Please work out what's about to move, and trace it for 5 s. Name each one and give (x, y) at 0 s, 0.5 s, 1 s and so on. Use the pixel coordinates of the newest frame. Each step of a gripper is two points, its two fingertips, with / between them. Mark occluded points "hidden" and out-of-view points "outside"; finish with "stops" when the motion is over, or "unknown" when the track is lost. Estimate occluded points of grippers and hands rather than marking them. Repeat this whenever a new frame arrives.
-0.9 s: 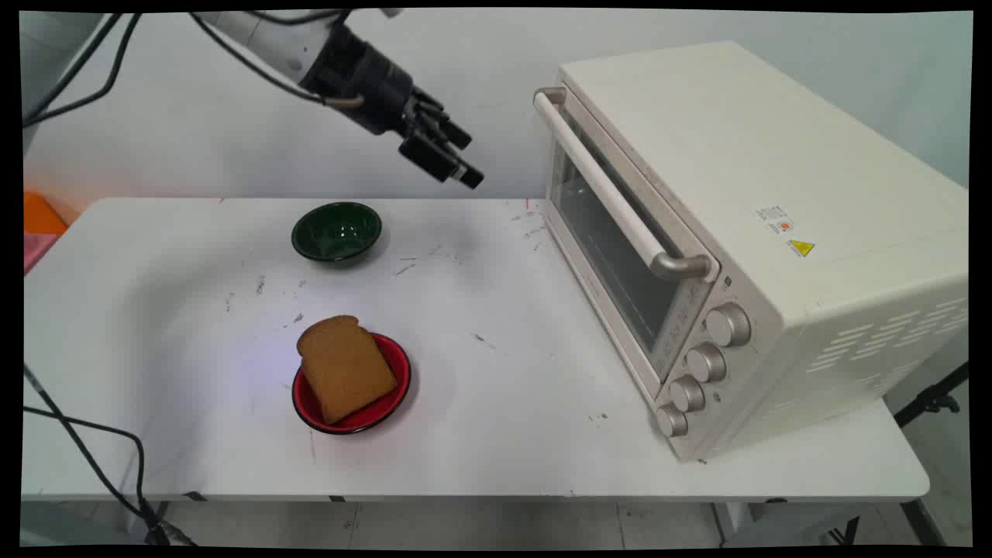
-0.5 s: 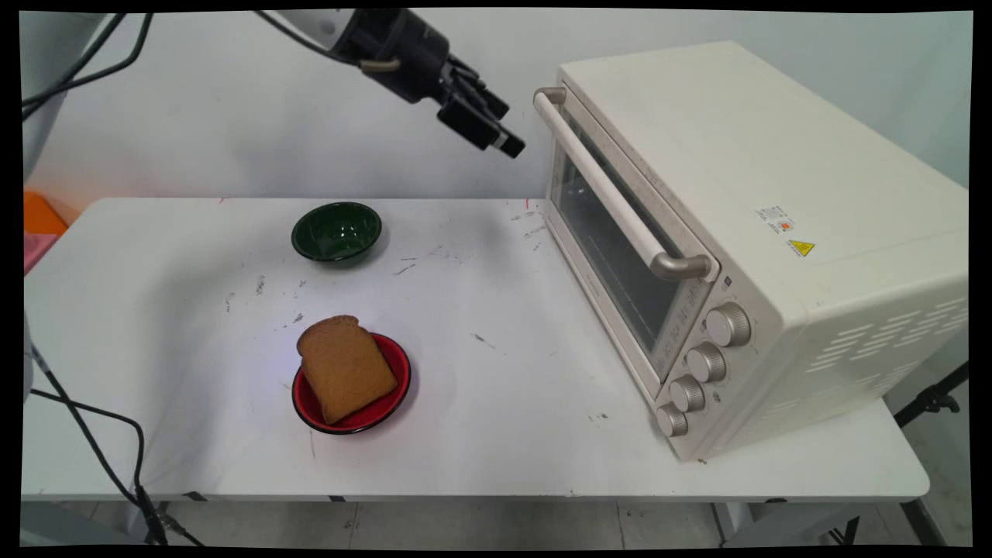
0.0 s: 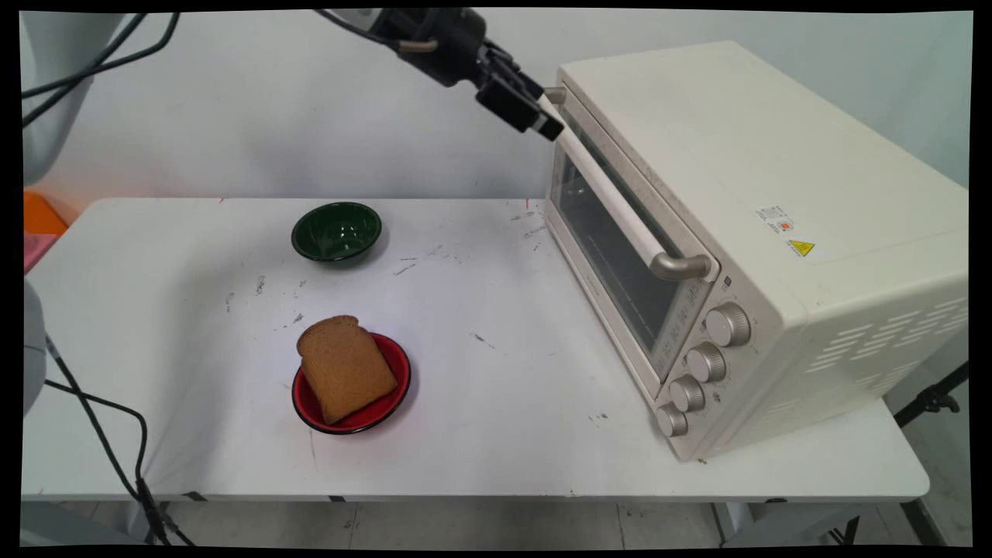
toaster oven door with handle: (615, 234) (615, 234) (615, 234) (615, 234) (613, 235) (608, 237) (598, 241) (584, 248) (564, 258) (544, 271) (531, 283)
black robot gripper: (558, 132)/(541, 95) (597, 124)/(587, 105) (612, 134)/(605, 122) (618, 149)/(612, 140) (613, 164)/(608, 155) (603, 175)/(599, 165) (584, 189)/(580, 179) (562, 210)/(558, 200) (536, 234)/(531, 224) (506, 262)/(501, 251) (481, 284)/(477, 272)

